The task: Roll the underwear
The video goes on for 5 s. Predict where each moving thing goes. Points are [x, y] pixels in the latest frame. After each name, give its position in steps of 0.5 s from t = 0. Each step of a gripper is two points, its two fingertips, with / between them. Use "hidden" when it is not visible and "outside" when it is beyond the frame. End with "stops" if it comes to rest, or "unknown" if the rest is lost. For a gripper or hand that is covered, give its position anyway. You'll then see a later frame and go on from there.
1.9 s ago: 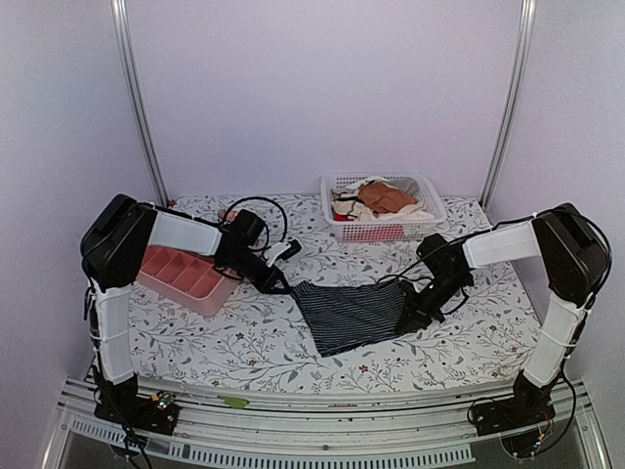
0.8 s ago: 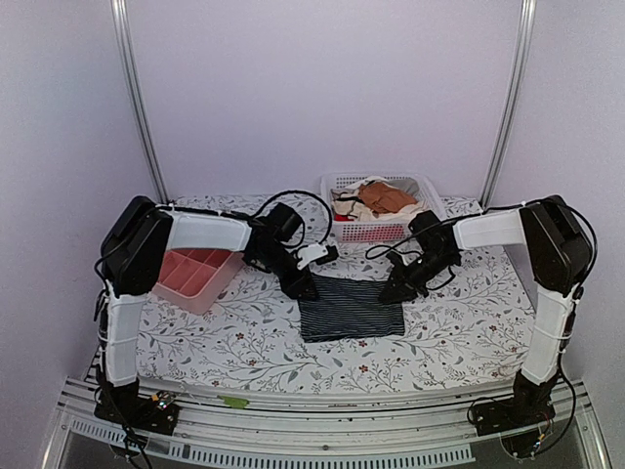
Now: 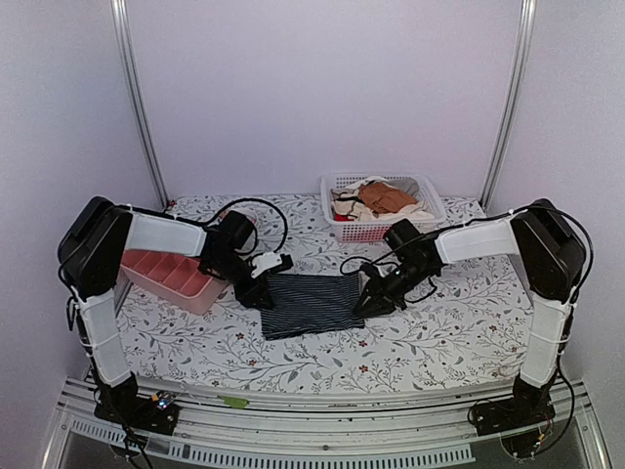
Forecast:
robot's left gripper: [267, 288]/[272, 305] [264, 279]/[268, 298] [265, 283]/[269, 301] [259, 298]/[261, 317] [261, 263]/[265, 303] [263, 271]/[266, 312] [268, 304]/[266, 330] [269, 304]/[268, 326] [268, 308]/[266, 327] [269, 325]/[267, 335] [270, 330]/[267, 341]
robot's right gripper: [354, 313]/[359, 316] [349, 293]/[356, 297] [350, 278]/[354, 282] [357, 271]/[362, 277] [333, 236]/[355, 223] [338, 259]/[353, 228] [359, 319]/[361, 302] [362, 335]/[362, 321] [360, 328]/[360, 324] [361, 323]/[361, 323] [362, 322]/[362, 321]

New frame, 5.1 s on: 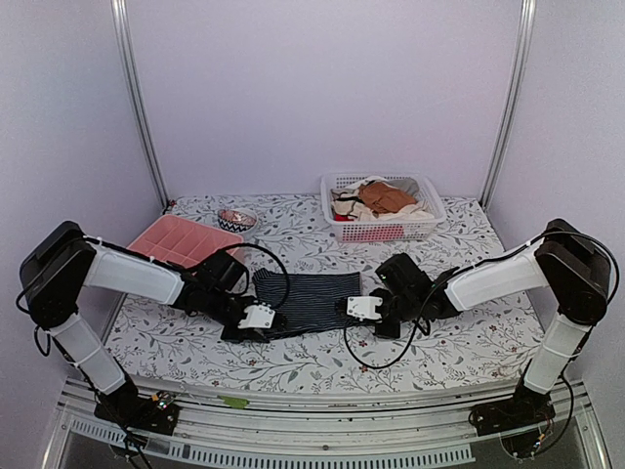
dark striped underwear: [311, 304] [311, 304] [313, 324] [312, 323] [311, 322] [311, 319] [311, 315] stops
robot's left gripper: [271, 330]/[267, 342] [272, 336]/[272, 336] [263, 347]/[262, 347] [262, 323]/[261, 323] [267, 305]/[267, 305] [269, 294]/[269, 294] [270, 294]/[270, 294] [272, 291]/[272, 291] [275, 287]/[273, 290] [267, 254]/[266, 271] [253, 290]/[254, 304]
robot's right gripper: [362, 322]/[362, 321] [363, 322]/[363, 322] [359, 354]/[359, 353] [363, 352]/[363, 351] [363, 333]/[363, 332] [362, 315]/[362, 314] [363, 314]/[363, 314] [365, 311]/[365, 311] [368, 308]/[369, 307] [371, 291]/[386, 277] [371, 317]/[385, 314]

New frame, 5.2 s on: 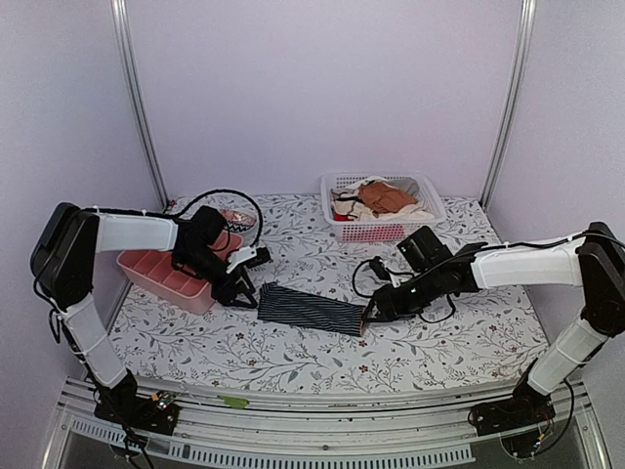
dark striped underwear: [311, 311] [311, 311] [311, 311] [311, 311] [311, 311] [311, 311] [315, 313] [324, 315] [331, 309] [329, 308] [324, 310]
robot's left gripper: [254, 293]/[256, 306] [256, 298]/[259, 309] [258, 309]/[260, 318] [260, 316]/[260, 316] [259, 313]/[260, 318] [255, 298]/[257, 309] [254, 312]/[255, 321] [268, 317]/[270, 324] [295, 282]/[297, 288] [280, 277]/[284, 287] [260, 286]/[262, 299]
robot's right gripper: [363, 319]/[377, 318] [355, 332]/[366, 332] [359, 326]/[359, 326] [364, 328]/[365, 328] [364, 322]/[375, 323] [350, 293]/[372, 291] [347, 312]/[358, 307] [362, 331]/[370, 328] [370, 317]/[384, 318] [354, 325]/[365, 329] [327, 342]/[336, 346]

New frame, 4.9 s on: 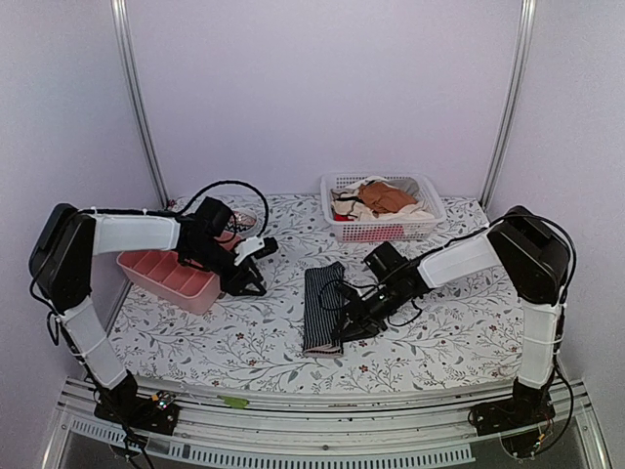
robot's left gripper: [262, 281]/[264, 293] [264, 309]/[262, 328] [280, 328]/[274, 349] [300, 345]/[292, 364] [310, 351]/[309, 352] [312, 345]/[312, 347] [312, 347]/[311, 348] [309, 350]/[308, 351] [307, 348]/[304, 351] [274, 303]/[269, 320] [285, 326]/[279, 350]
robot's right gripper: [334, 337]/[341, 341] [340, 338]/[350, 340] [303, 320]/[309, 322] [316, 343]/[319, 344] [320, 342]/[322, 343] [352, 333]/[364, 328] [321, 357]/[332, 334] [308, 365]/[315, 341] [311, 351]/[312, 349] [317, 349]/[318, 348] [316, 339]/[317, 339]

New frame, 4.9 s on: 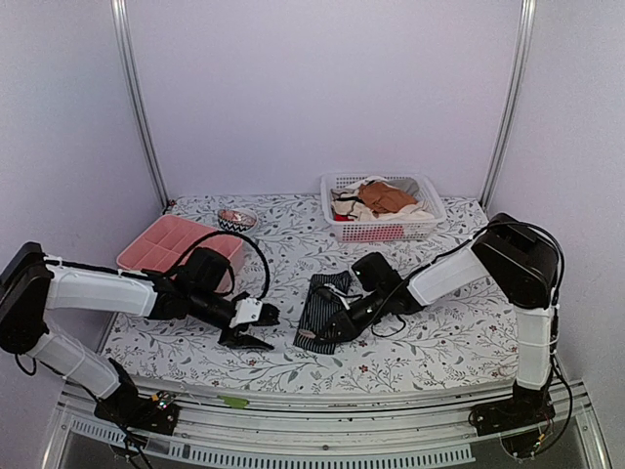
robot's left gripper: [278, 324]/[272, 347] [306, 328]/[300, 348] [307, 336]/[305, 341] [304, 347]/[302, 351] [307, 343]/[306, 345] [302, 348]/[301, 349] [300, 337]/[293, 345] [240, 225]/[244, 261] [265, 337]/[253, 375] [302, 338]/[295, 362] [306, 345]/[306, 347]
robot's right gripper: [317, 341]/[318, 340] [315, 339]/[315, 339] [316, 337]/[317, 337] [352, 319]/[359, 316] [331, 350]/[338, 337] [307, 358]/[312, 341] [309, 354]/[309, 351] [310, 351]/[311, 349] [313, 350]/[313, 350] [312, 348]/[312, 348] [315, 345]/[318, 347]

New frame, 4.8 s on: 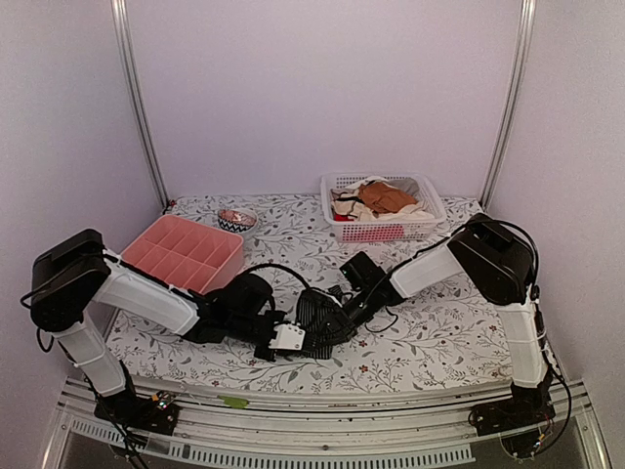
robot's left gripper: [307, 341]/[305, 350] [307, 349]/[306, 351] [306, 337]/[305, 339] [305, 341]/[304, 342] [301, 342]/[300, 343] [301, 342]/[301, 343] [304, 335]/[300, 339] [256, 257]/[255, 277] [281, 321]/[276, 350] [305, 326]/[301, 344] [302, 336]/[302, 338]
robot's right gripper: [312, 348]/[313, 348] [339, 324]/[345, 322] [343, 339]/[351, 324] [302, 352]/[307, 331] [303, 350]/[306, 340] [306, 354]/[309, 341] [308, 348]/[309, 346] [315, 347]/[315, 345] [314, 339]/[315, 340] [314, 339]/[315, 339] [314, 333]/[317, 333]

